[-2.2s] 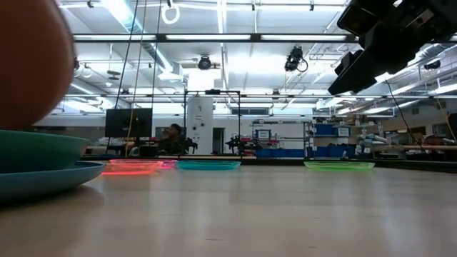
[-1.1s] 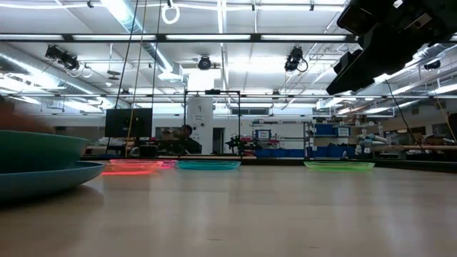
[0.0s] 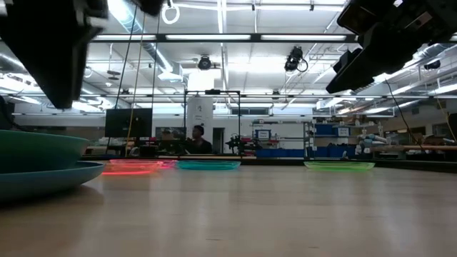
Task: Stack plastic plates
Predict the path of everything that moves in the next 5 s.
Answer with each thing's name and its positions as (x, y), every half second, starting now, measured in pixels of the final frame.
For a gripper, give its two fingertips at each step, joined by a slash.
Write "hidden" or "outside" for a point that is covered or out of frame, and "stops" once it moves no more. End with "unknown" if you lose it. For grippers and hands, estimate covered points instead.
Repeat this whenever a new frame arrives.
translucent orange plate: (123, 168) (123, 168) (123, 168) (123, 168) (123, 168) (123, 168) (123, 168) (122, 167) (115, 152) (109, 140) (89, 119)
robot's left gripper: (70, 102)/(62, 111) (124, 120)/(119, 128) (132, 126)/(127, 134) (132, 138)/(133, 143) (128, 157)/(128, 166) (123, 158)/(122, 167) (121, 161)/(120, 169) (119, 167)/(119, 167) (116, 136)/(116, 136) (114, 124)/(114, 124) (110, 105)/(110, 105)
robot's right gripper: (338, 83)/(329, 90) (342, 89)/(332, 95) stops

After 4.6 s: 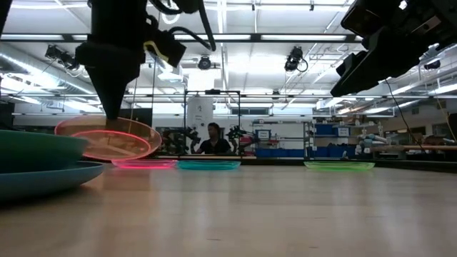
translucent orange plate: (108, 138) (85, 114) (62, 89) (18, 87) (3, 96) (3, 111) (6, 128) hidden hidden hidden hidden
robot's left gripper: (113, 120)/(113, 120) (105, 98)/(105, 98) (69, 53)/(69, 53) outside outside outside outside outside (137, 16)/(140, 15) (178, 48)/(180, 50) (166, 121)/(166, 122)

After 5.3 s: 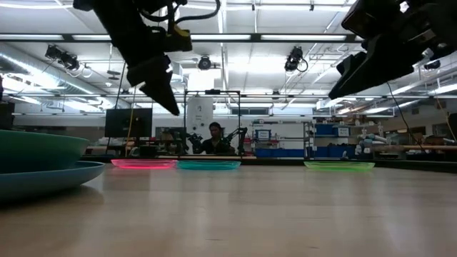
translucent pink plate: (144, 163) (144, 163) (144, 163) (144, 163) (134, 163) (127, 144) (85, 103) (36, 59) (8, 58) (5, 83) (5, 99)
robot's left gripper: (179, 113)/(179, 114) (171, 130)/(172, 132) (156, 152)/(158, 159) (143, 162)/(144, 168) (137, 165)/(137, 166) (123, 145)/(123, 145) (119, 102)/(119, 103) (7, 20)/(6, 19) outside outside outside
robot's right gripper: (340, 93)/(331, 97) (328, 94)/(323, 99) (314, 84)/(310, 89) (299, 92)/(298, 97) (298, 96)/(297, 101) (298, 101)/(298, 105) (307, 106)/(305, 110) (315, 99)/(309, 104) (301, 85)/(296, 90) (296, 80)/(291, 86) (297, 79)/(292, 85)

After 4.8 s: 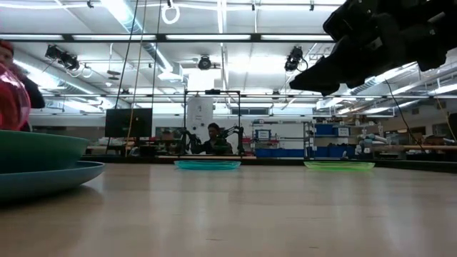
translucent blue plate: (208, 165) (208, 165) (208, 165) (208, 165) (208, 165) (208, 165) (208, 165) (208, 165) (208, 165) (204, 163) (200, 151)
robot's left gripper: outside outside (123, 59)/(124, 62) (176, 85)/(176, 88) (192, 121)/(191, 124) (198, 149)/(198, 153) (191, 158)/(190, 167) (190, 161)/(187, 171) (192, 165)/(188, 173) (190, 171)/(189, 172) (195, 161)/(195, 162)
robot's right gripper: (296, 80)/(291, 85) (297, 80)/(292, 85) (298, 79)/(292, 85) (303, 86)/(296, 92) (316, 104)/(309, 110) (329, 109)/(320, 115) stops

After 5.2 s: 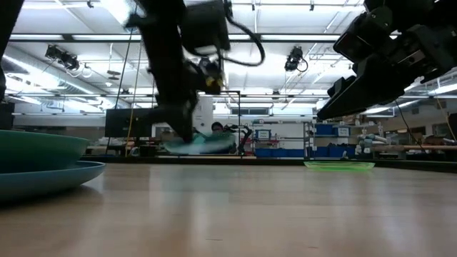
translucent blue plate: (199, 144) (132, 84) (66, 41) (30, 36) (1, 23) (3, 59) (4, 97) (4, 112) (4, 127) hidden hidden
robot's left gripper: (192, 142)/(192, 142) (126, 63)/(126, 63) outside outside outside outside outside outside outside outside (43, 101)/(16, 98)
robot's right gripper: (328, 111)/(320, 116) (324, 110)/(316, 115) (311, 99)/(305, 102) (301, 83)/(295, 88) (298, 90)/(293, 92) (298, 90)/(294, 93) (298, 92)/(294, 95) (298, 93)/(293, 95) (298, 93)/(294, 96) (299, 93)/(294, 96) (306, 107)/(301, 110)

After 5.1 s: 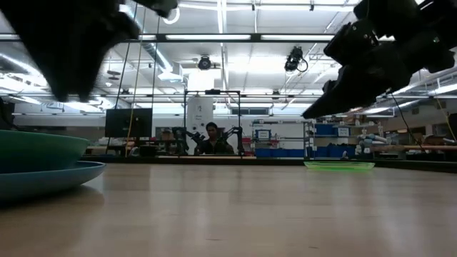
translucent lime green plate: (339, 166) (339, 166) (339, 166) (339, 166) (339, 166) (330, 166) (317, 167) (315, 167) (286, 168) (265, 168) (265, 168)
robot's left gripper: (80, 104)/(59, 104) (176, 108)/(166, 120) (183, 125)/(174, 138) (191, 127)/(185, 137) (194, 128)/(192, 136) (198, 92)/(197, 96) (212, 87)/(212, 90) (226, 104)/(227, 108) (225, 104)/(226, 108) (229, 127)/(227, 133) (245, 149)/(241, 159)
robot's right gripper: (308, 113)/(304, 116) (327, 135)/(328, 132) (340, 145)/(340, 140) (339, 147)/(343, 144) (339, 154)/(344, 151) (330, 170)/(335, 169) (304, 135)/(306, 141) (344, 153)/(349, 152) (327, 164)/(330, 166) (331, 152)/(334, 154) (334, 143)/(335, 145)

